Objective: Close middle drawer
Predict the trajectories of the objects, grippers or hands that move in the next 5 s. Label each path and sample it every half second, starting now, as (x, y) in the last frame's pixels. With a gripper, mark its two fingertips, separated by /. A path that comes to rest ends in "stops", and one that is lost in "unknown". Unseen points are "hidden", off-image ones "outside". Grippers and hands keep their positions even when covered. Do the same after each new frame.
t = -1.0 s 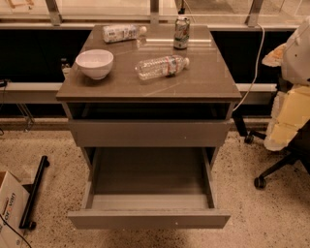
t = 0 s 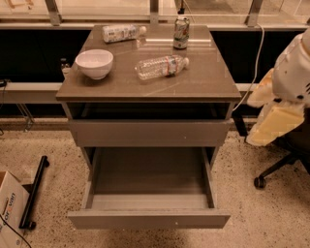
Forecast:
robot gripper with yellow fingers: (249, 103)/(250, 141) (232, 149)/(234, 159) (223, 177)/(225, 184) (215, 198)/(217, 205) (200, 217)/(200, 222) (189, 227)/(189, 233) (182, 232)/(183, 238) (181, 235)/(181, 240) (176, 235)/(176, 240) (171, 230)/(171, 234) (167, 226)/(167, 230)

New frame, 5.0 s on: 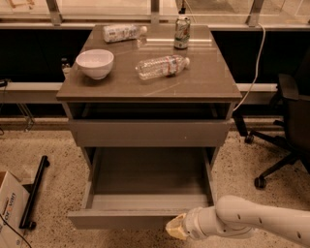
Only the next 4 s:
grey wooden drawer: (149, 187) (150, 182) (150, 178) (150, 170) (150, 167) (150, 165) (150, 161) (150, 155) (150, 149)
robot gripper with yellow fingers: (167, 226)/(167, 230) (166, 220)/(167, 224) (167, 213)/(168, 217) (167, 209)/(168, 213) (164, 202)/(165, 206) (160, 194)/(161, 198) (161, 184)/(158, 195) (164, 174)/(155, 195) (168, 164)/(152, 196)

